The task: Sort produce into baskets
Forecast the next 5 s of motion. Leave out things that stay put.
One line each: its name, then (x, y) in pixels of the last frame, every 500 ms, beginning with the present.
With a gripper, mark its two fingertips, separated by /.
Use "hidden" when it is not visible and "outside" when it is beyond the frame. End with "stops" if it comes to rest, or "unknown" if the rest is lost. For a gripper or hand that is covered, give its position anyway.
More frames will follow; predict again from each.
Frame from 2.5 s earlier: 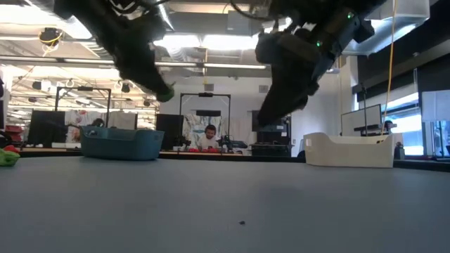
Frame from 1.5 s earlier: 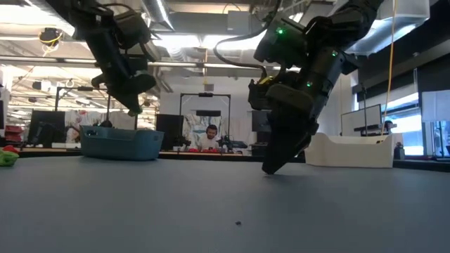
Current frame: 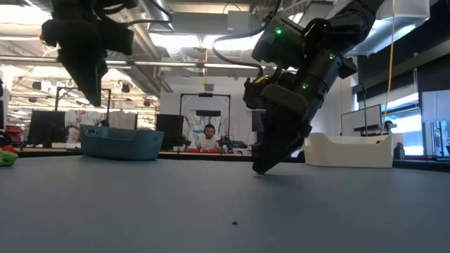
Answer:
green leafy vegetable: (7, 158) (9, 158) (12, 159) (21, 153) (62, 124) (102, 104) hidden hidden hidden hidden hidden
robot's left gripper: (97, 107)/(94, 104) (37, 137)/(21, 137) (6, 156)/outside outside (47, 136)/(42, 136) (99, 106)/(99, 106) (131, 103)/(132, 103) (130, 118)/(132, 119) (126, 126)/(131, 129) (106, 116)/(109, 118) (82, 113)/(82, 115)

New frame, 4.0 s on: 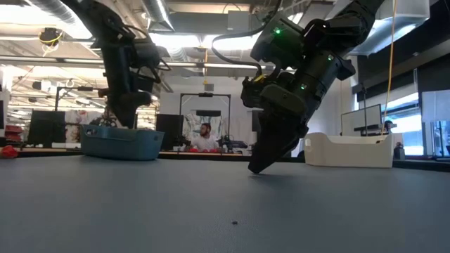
red and tan toy food: (8, 152) (8, 152) (8, 152) (8, 152) (8, 152) (8, 152) hidden (96, 128) (147, 111) (178, 89) (184, 78)
robot's left gripper: (126, 126)/(131, 129) (106, 116)/(109, 118) (82, 113)/(82, 115) (36, 131)/(32, 135) (16, 145)/(5, 151) (0, 152)/outside (11, 154)/(8, 155) (77, 133)/(76, 134) (144, 121)/(143, 120) (182, 94)/(181, 91) (186, 84)/(185, 81)
robot's right gripper: (252, 171)/(255, 174) (252, 171)/(255, 173) (252, 170)/(255, 174) (251, 170)/(255, 173) (251, 170)/(254, 173) (251, 170)/(254, 173) (251, 170)/(255, 173) (250, 169)/(254, 173) (239, 157)/(245, 167) (199, 103)/(201, 116) (186, 83)/(188, 93)

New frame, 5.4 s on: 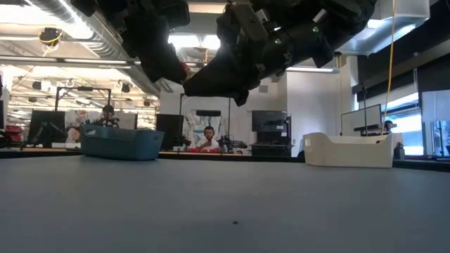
red and tan toy food: (184, 72) (185, 70) (185, 68) (193, 70) (233, 71) (278, 87) (313, 113) hidden hidden hidden hidden
robot's left gripper: (184, 83)/(183, 79) (186, 80)/(185, 76) (187, 80)/(185, 76) (187, 84)/(185, 74) (185, 96)/(183, 87) (186, 95)/(185, 87) (186, 95)/(186, 87) (187, 98)/(188, 91) stops
robot's right gripper: (186, 85)/(187, 89) (183, 77)/(184, 83) (183, 79)/(184, 82) (185, 82)/(185, 82) (231, 82)/(231, 83) (294, 93)/(294, 93) (322, 117)/(323, 117) (338, 135)/(339, 135) (336, 136)/(341, 135) stops

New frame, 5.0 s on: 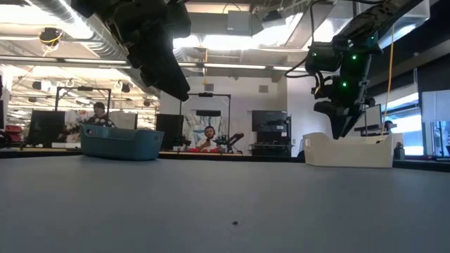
robot's left gripper: (187, 99)/(187, 92) (187, 99)/(187, 92) (187, 99)/(187, 92) (187, 99)/(187, 92) (191, 96)/(191, 88) (190, 96)/(190, 89) (192, 97)/(191, 91) (206, 95)/(206, 92) stops
robot's right gripper: (334, 137)/(341, 135) (334, 137)/(341, 135) (335, 137)/(342, 135) (332, 137)/(339, 135) (302, 124)/(308, 124) (278, 101)/(283, 104) (293, 116)/(299, 116) (309, 130)/(316, 131) (316, 153)/(323, 153) (318, 155)/(325, 154) (314, 161)/(320, 161)

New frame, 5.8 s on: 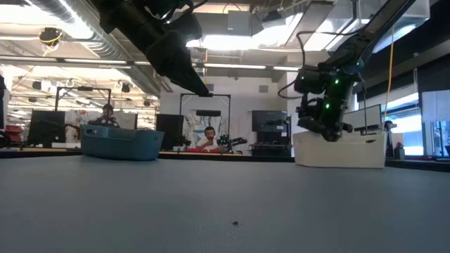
robot's left gripper: (207, 95)/(207, 94) (207, 95)/(207, 94) (215, 85)/(215, 80) (245, 12)/outside outside outside outside outside outside (253, 36)/(250, 20) (252, 36)/(250, 20)
robot's right gripper: (316, 156)/(316, 156) (323, 121)/(323, 121) (319, 86)/(319, 87) (299, 28)/(299, 29) outside outside outside outside outside outside outside

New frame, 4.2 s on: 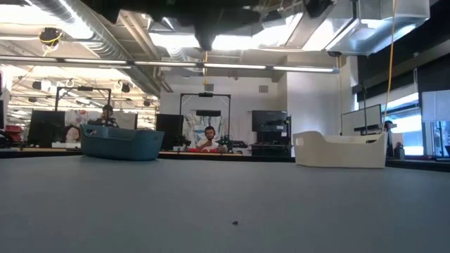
robot's left gripper: (259, 14)/outside (252, 37)/(250, 21) (252, 36)/(250, 20) (253, 36)/(250, 20) (252, 36)/(250, 21) (253, 39)/(251, 24) (252, 41)/(251, 26) (252, 40)/(250, 25) (253, 39)/(251, 24) (253, 39)/(250, 25) (253, 38)/(249, 29)
robot's right gripper: outside outside outside outside outside outside outside outside outside outside outside/(449, 150)

